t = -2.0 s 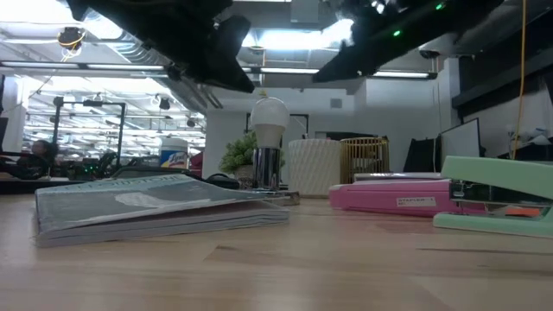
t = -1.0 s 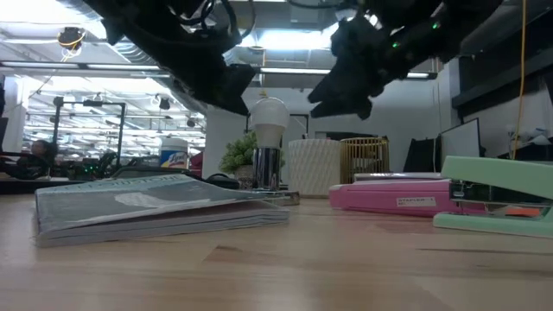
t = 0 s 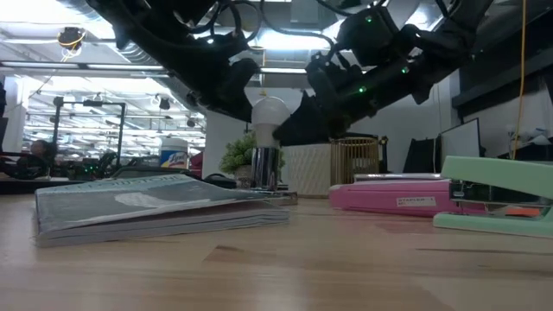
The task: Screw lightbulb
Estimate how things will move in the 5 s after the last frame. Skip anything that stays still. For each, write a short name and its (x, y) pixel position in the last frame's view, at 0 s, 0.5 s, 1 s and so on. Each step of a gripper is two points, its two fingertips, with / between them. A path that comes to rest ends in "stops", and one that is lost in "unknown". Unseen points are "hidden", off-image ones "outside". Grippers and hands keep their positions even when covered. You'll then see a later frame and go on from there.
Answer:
robot's left gripper: (257, 121)/(257, 121) (250, 125)/(250, 125) (244, 130)/(244, 130) (241, 125)/(241, 125) (249, 120)/(249, 120) (249, 115)/(249, 115) (242, 104)/(242, 104) (250, 117)/(250, 117) (253, 115)/(253, 115) (248, 128)/(248, 128) (248, 171)/(248, 171)
robot's right gripper: (274, 136)/(282, 143) (274, 134)/(282, 141) (272, 132)/(280, 139) (266, 130)/(274, 139) (261, 133)/(270, 141) (263, 135)/(272, 142) (263, 136)/(272, 143) (264, 138)/(273, 145) stops

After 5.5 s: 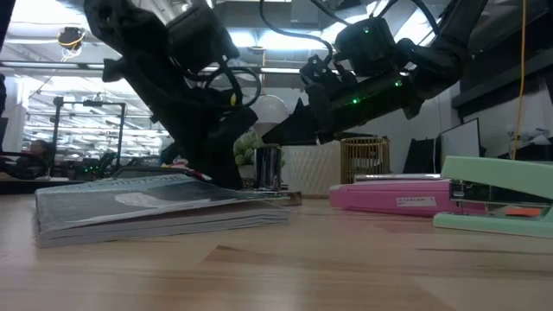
bundled black power cord: (223, 185) (225, 185) (226, 186) (226, 186) (225, 186) (225, 186) (225, 186) (225, 186) (225, 186) (292, 189) (309, 190)
robot's left gripper: (238, 188)/(238, 188) (232, 186)/(232, 186) (242, 156)/(242, 156) (248, 144)/(248, 144) (245, 181)/(245, 181) (236, 183)/(236, 183) (237, 182)/(237, 182) (245, 156)/(245, 156) (238, 183)/(238, 183) (230, 187)/(230, 187) (232, 179)/(232, 179)

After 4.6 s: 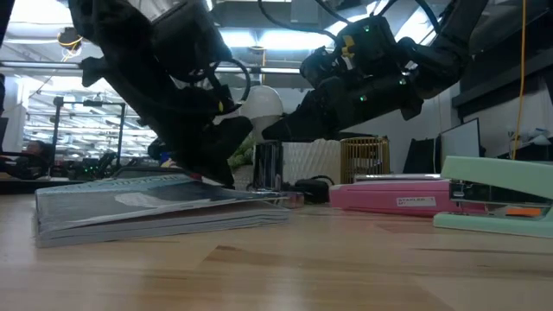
white light bulb: (264, 115) (264, 115) (263, 111) (262, 106) (269, 100) (303, 88) (365, 120) (399, 162) hidden hidden hidden
robot's left gripper: (230, 182)/(230, 182) (235, 170)/(235, 170) (252, 154)/(252, 154) (261, 174)/(261, 174) (263, 165)/(263, 165) (255, 150)/(255, 150) (254, 152)/(254, 152) (254, 151)/(254, 151) (254, 151)/(254, 151) (254, 152)/(254, 152) (256, 142)/(256, 142)
robot's right gripper: (264, 136)/(263, 139) (263, 136)/(264, 139) (260, 132)/(263, 134) (258, 128)/(261, 131) (261, 109)/(267, 110) (301, 106)/(307, 102) (370, 131)/(372, 123) (402, 177)/(405, 173) (413, 196)/(416, 193) (402, 192)/(407, 188) (407, 184)/(411, 179)

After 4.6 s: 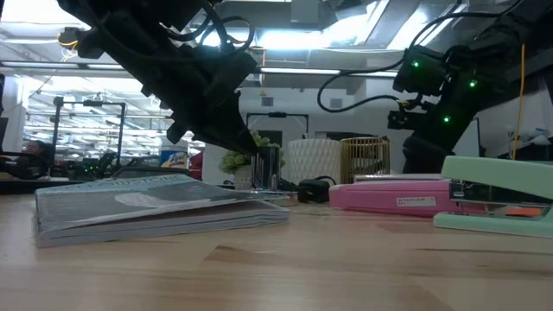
robot's left gripper: (254, 152)/(254, 152) (258, 127)/(258, 127) outside outside (152, 56)/(152, 56) (152, 105)/(152, 105) (148, 115)/(148, 115) (148, 115)/(148, 115) (147, 87)/(147, 87) (146, 77)/(146, 77) (146, 77)/(146, 77)
robot's right gripper: (400, 192)/(406, 188) (406, 173)/(410, 168) (401, 66)/(402, 67) outside outside/(443, 14) (436, 86)/(423, 103) (436, 109)/(424, 125) (437, 110)/(424, 126) (456, 78)/(433, 98) (459, 68)/(435, 90) (459, 68)/(435, 90)

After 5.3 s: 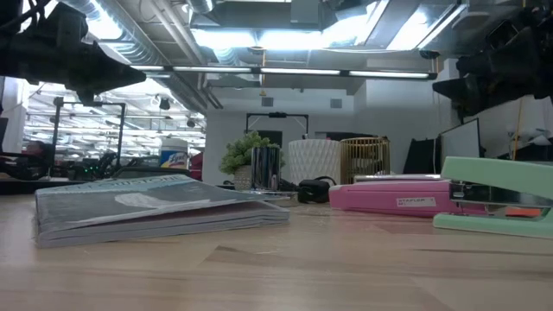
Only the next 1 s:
robot's right gripper: (459, 68)/(435, 90) (449, 77)/(431, 93) (444, 81)/(429, 94)

